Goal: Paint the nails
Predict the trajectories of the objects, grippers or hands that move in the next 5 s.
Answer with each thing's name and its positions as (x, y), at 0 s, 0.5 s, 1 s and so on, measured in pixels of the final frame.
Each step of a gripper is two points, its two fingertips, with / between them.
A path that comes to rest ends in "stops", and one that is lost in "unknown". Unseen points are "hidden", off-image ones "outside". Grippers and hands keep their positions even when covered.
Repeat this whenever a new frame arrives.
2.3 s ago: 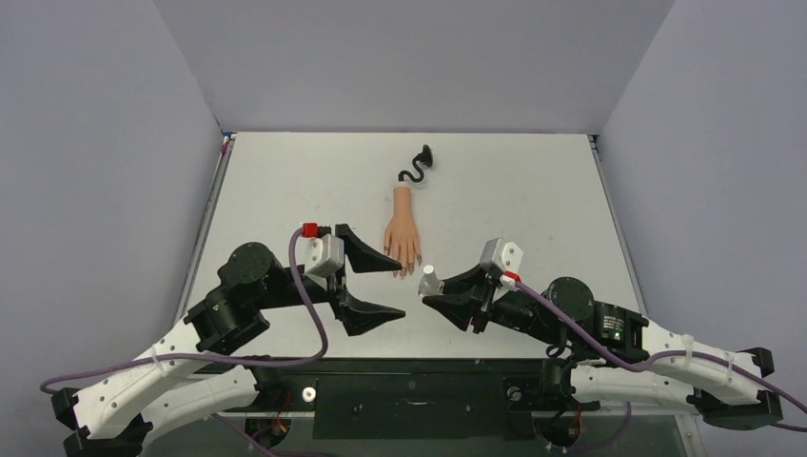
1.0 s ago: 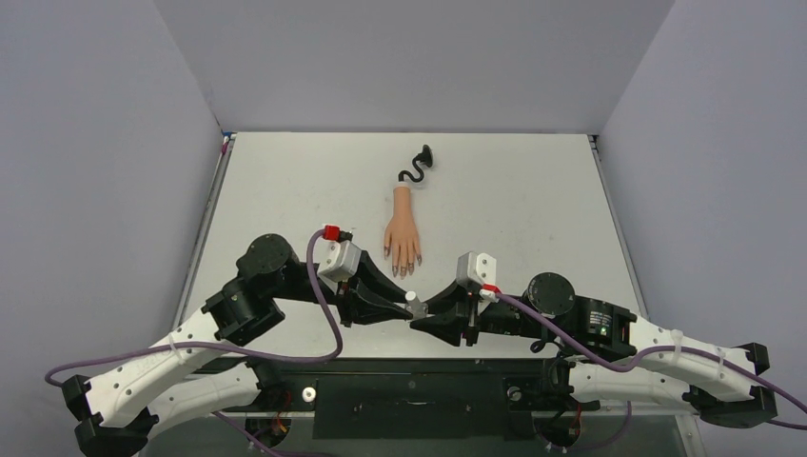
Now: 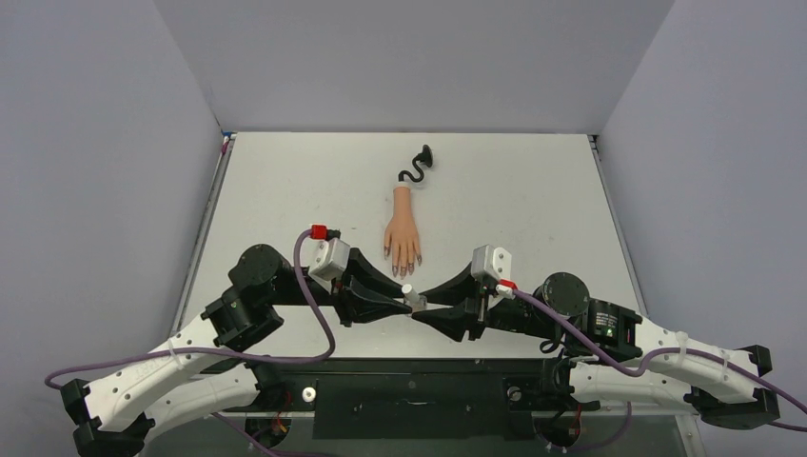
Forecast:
clear nail polish bottle: (416, 302) (416, 302) (416, 305) (417, 308) (417, 309) (417, 308) (420, 294) (428, 266) (431, 267) (428, 288) (426, 310)
white brush cap: (409, 292) (407, 292) (410, 294) (411, 296) (410, 298) (410, 295) (413, 281) (421, 251) (426, 253) (423, 275) (421, 297)
robot's left gripper: (412, 296)/(411, 305) (412, 295)/(411, 305) (412, 281)/(409, 319) (412, 279)/(408, 317) (418, 284)/(414, 310) (420, 298)/(419, 306) (422, 280)/(423, 288) (425, 249)/(429, 254) (419, 244)/(433, 264) (406, 250)/(418, 283) (416, 275)/(412, 317)
robot's right gripper: (412, 314)/(415, 297) (413, 311)/(415, 300) (415, 313)/(417, 301) (416, 315)/(418, 303) (416, 318)/(418, 306) (414, 319)/(416, 307) (416, 300)/(420, 290) (422, 273)/(429, 265) (425, 273)/(433, 266) (428, 291)/(434, 282) (426, 327)/(427, 316)

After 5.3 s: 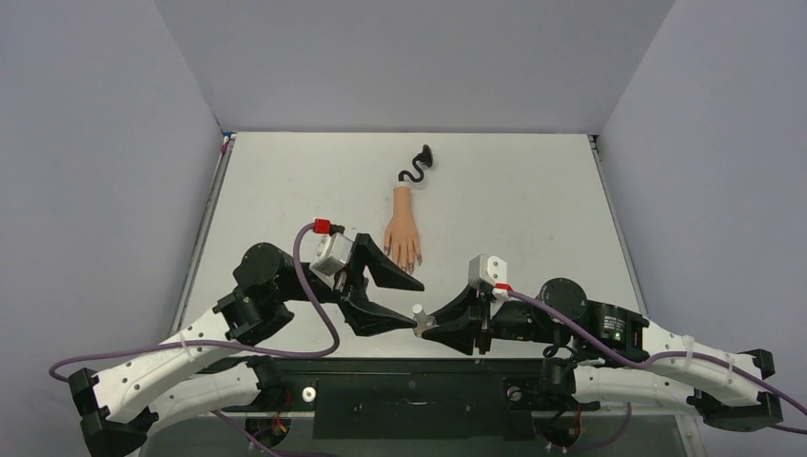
clear nail polish bottle: (424, 324) (420, 322) (415, 311) (414, 276) (414, 267) (413, 281) (413, 301) (412, 315) (409, 310) (408, 276) (404, 265)
white brush cap: (419, 312) (414, 308) (412, 295) (412, 260) (410, 249) (409, 266) (407, 287) (404, 303) (402, 294) (401, 261) (395, 248)
robot's left gripper: (423, 287)/(417, 321) (424, 299)/(419, 320) (422, 299)/(421, 307) (419, 251)/(422, 257) (412, 244)/(416, 250) (410, 251)/(421, 296) (416, 283)/(411, 323) (418, 293)/(414, 319) (417, 298)/(416, 306) (410, 250)/(413, 256) (400, 239)/(406, 245)
robot's right gripper: (423, 333)/(424, 321) (417, 330)/(418, 319) (414, 321)/(416, 310) (410, 277)/(417, 268) (410, 273)/(417, 265) (411, 276)/(418, 268) (412, 315)/(415, 304) (410, 323)/(412, 311) (408, 320)/(410, 309) (404, 280)/(410, 271) (401, 271)/(409, 263)

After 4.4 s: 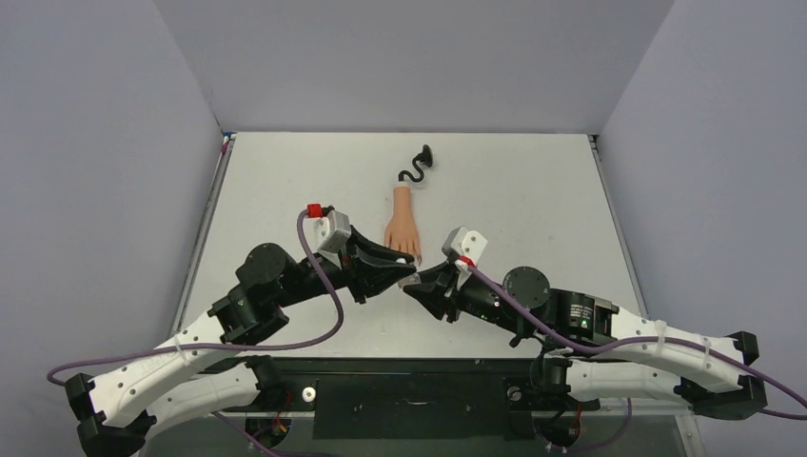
clear nail polish bottle: (409, 279) (404, 265) (405, 262) (416, 262) (428, 293) (424, 312) (414, 324) (412, 320) (412, 316) stops
white brush cap: (402, 264) (395, 249) (396, 247) (408, 248) (420, 281) (413, 302) (402, 315) (400, 311) (400, 307) (400, 305) (401, 296)
robot's left gripper: (413, 259)/(415, 265) (401, 240)/(406, 244) (395, 234)/(416, 255) (392, 229)/(414, 265) (381, 243)/(388, 289) (398, 275)/(391, 316) (402, 286)/(393, 320) (405, 289)/(397, 318) (407, 295)/(400, 320) (407, 304)/(405, 311) (407, 296)/(406, 303)
robot's right gripper: (405, 287)/(411, 277) (401, 271)/(408, 263) (404, 269)/(412, 261) (416, 268)/(423, 260) (428, 303)/(431, 292) (423, 330)/(424, 318) (417, 331)/(418, 319) (414, 327)/(415, 315) (413, 322)/(414, 310) stops

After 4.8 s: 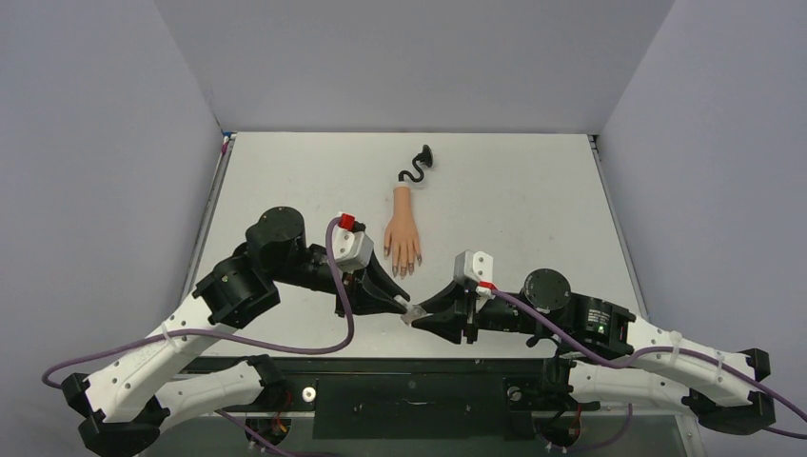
clear nail polish bottle: (414, 314) (419, 309) (443, 298) (468, 286) (486, 278) (491, 281) stops
white brush cap: (402, 302) (400, 283) hidden hidden hidden hidden hidden hidden hidden hidden hidden
robot's left gripper: (408, 301)/(407, 308) (403, 279)/(403, 286) (394, 235)/(398, 240) (372, 228)/(377, 229) (374, 235)/(379, 236) (378, 240)/(383, 241) stops
robot's right gripper: (413, 320)/(414, 308) (418, 316)/(421, 306) (445, 299)/(450, 291) (477, 282)/(485, 277) (483, 285)/(491, 282) (490, 287)/(498, 284) stops

